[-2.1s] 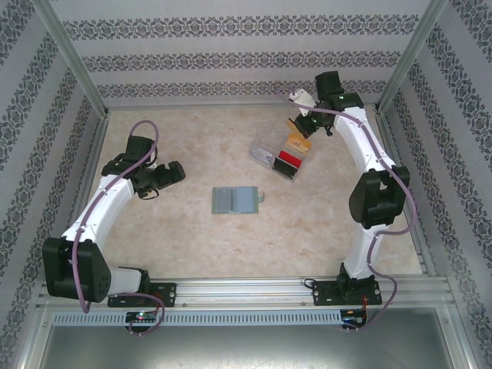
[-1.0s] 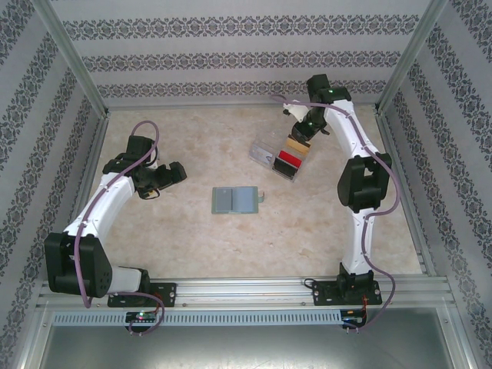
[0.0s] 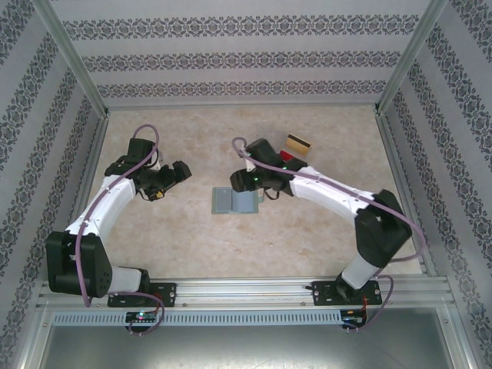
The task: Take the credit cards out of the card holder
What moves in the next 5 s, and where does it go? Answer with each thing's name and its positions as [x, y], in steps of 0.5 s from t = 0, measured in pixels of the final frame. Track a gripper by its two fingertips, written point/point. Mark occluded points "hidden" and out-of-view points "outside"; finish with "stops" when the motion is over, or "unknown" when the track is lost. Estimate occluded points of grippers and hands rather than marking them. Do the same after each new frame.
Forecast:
robot's left gripper: [166, 190]/[188, 176] [174, 190]/[193, 174] [184, 191]/[201, 178] [200, 199]/[209, 193] [212, 204]/[217, 201] [215, 205]/[219, 203] [218, 205]/[222, 203] [226, 200]/[231, 197] [243, 201]/[250, 196] [225, 186]/[231, 183] [214, 195]/[223, 189]
robot's right gripper: [236, 181]/[249, 178] [231, 197]/[241, 197] [230, 198]/[239, 196] [233, 198]/[239, 196] [234, 197]/[239, 196] [234, 198]/[239, 197] [235, 197]/[240, 196] [237, 186]/[244, 186] [250, 183]/[258, 184] [241, 185]/[250, 185] [234, 187]/[245, 187]

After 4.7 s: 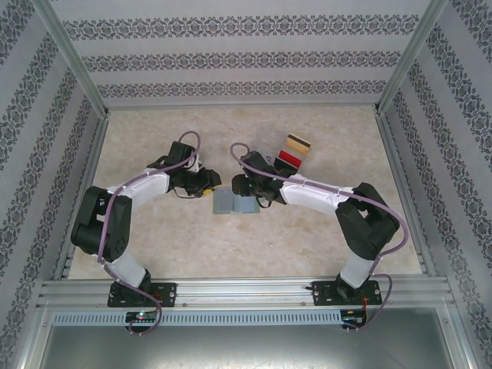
robot's left gripper: [214, 189]/[221, 185] [211, 195]/[220, 188] [211, 199]/[216, 195] [217, 203]/[222, 199] [217, 204]/[224, 199] [219, 204]/[225, 201] [225, 202]/[230, 198] [240, 195]/[248, 189] [234, 193]/[241, 189] [233, 197]/[238, 194] [234, 199]/[239, 196]
robot's right gripper: [236, 185]/[245, 185] [228, 189]/[241, 188] [231, 201]/[241, 198] [234, 200]/[241, 198] [234, 200]/[241, 198] [234, 200]/[241, 198] [237, 198]/[245, 197] [253, 185]/[263, 186] [251, 186]/[258, 186] [248, 194]/[255, 194] [245, 195]/[251, 196]

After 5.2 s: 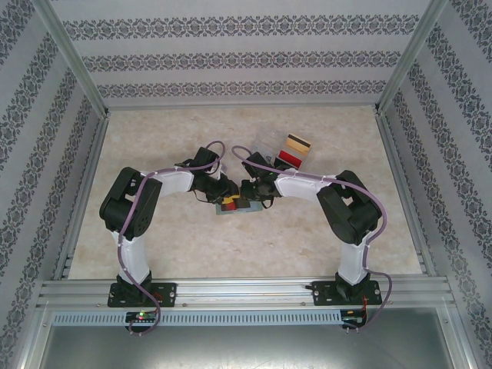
black credit card: [242, 198] [243, 198] [237, 189] [228, 174] [223, 161] [227, 156] [241, 158] [270, 160] [284, 164] stops
robot's left gripper: [235, 199]/[239, 196] [236, 198]/[238, 197] [229, 195]/[229, 194] [214, 175]/[215, 175] [219, 161]/[219, 160] [218, 159]/[219, 158] [184, 170]/[202, 158] [156, 172]/[179, 160] stops
robot's right gripper: [245, 195]/[251, 195] [246, 195]/[251, 196] [246, 195]/[251, 195] [238, 175]/[249, 176] [231, 155]/[238, 159] [230, 155]/[230, 155] [250, 157]/[250, 157] [282, 156]/[282, 156] [284, 162]/[285, 162] stops

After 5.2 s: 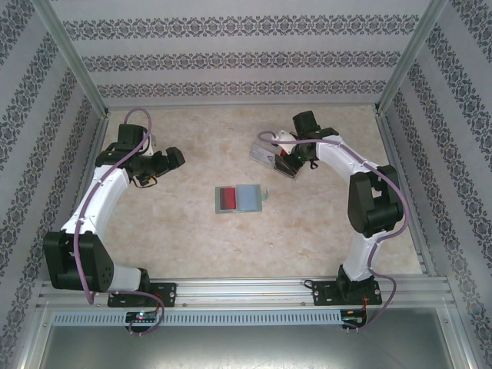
robot's left gripper: [158, 174]/[181, 162] [160, 175]/[183, 163] [162, 175]/[184, 163] [166, 180]/[187, 167] [174, 184]/[194, 170] [198, 188]/[212, 180] [219, 193]/[225, 190] [220, 197]/[221, 196] stops
robot's right gripper: [287, 162]/[288, 162] [288, 164]/[290, 162] [282, 159]/[292, 152] [244, 177]/[257, 173] [229, 195]/[236, 195] [232, 193]/[237, 193] [234, 194]/[238, 195] [235, 194]/[237, 195] [233, 194]/[236, 195] [235, 195]/[238, 196] [236, 199]/[239, 201]

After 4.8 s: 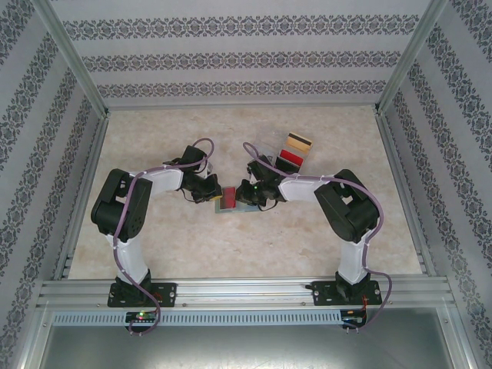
red credit card: [228, 198] [228, 198] [228, 198] [228, 198] [233, 196] [240, 194] [254, 177] [281, 152] [291, 145] [291, 150] [291, 156]
robot's left gripper: [221, 197]/[221, 197] [221, 197]/[221, 197] [221, 197]/[221, 197] [221, 197]/[221, 197] [221, 197]/[221, 197] [219, 196]/[225, 193] [200, 176]/[218, 168] [165, 170]/[190, 161] [161, 174]/[186, 165] stops
robot's right gripper: [237, 199]/[239, 200] [236, 198]/[239, 200] [237, 196]/[240, 197] [235, 197]/[237, 198] [234, 197]/[235, 198] [246, 195]/[246, 195] [261, 173]/[262, 173] [294, 147]/[294, 146] [293, 146]/[293, 145] [292, 149]/[292, 149] [294, 154]/[295, 154]

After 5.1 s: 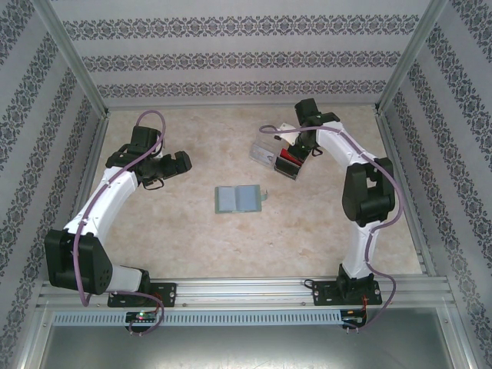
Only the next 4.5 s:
robot's left gripper: [161, 175]/[186, 166] [160, 175]/[185, 166] [169, 178]/[191, 169] [203, 188]/[213, 183] [216, 198]/[223, 195] [226, 196]/[227, 195] [229, 195]/[229, 195] [210, 184]/[226, 178] [143, 171]/[169, 160] [122, 185]/[149, 174]
robot's right gripper: [294, 154]/[295, 154] [291, 151]/[298, 142] [267, 163]/[282, 156] [242, 192]/[254, 192] [246, 196]/[257, 197] [248, 198]/[257, 199] [246, 198]/[249, 198] [243, 182]/[258, 182] [298, 153]/[328, 155] [336, 170]/[365, 178]

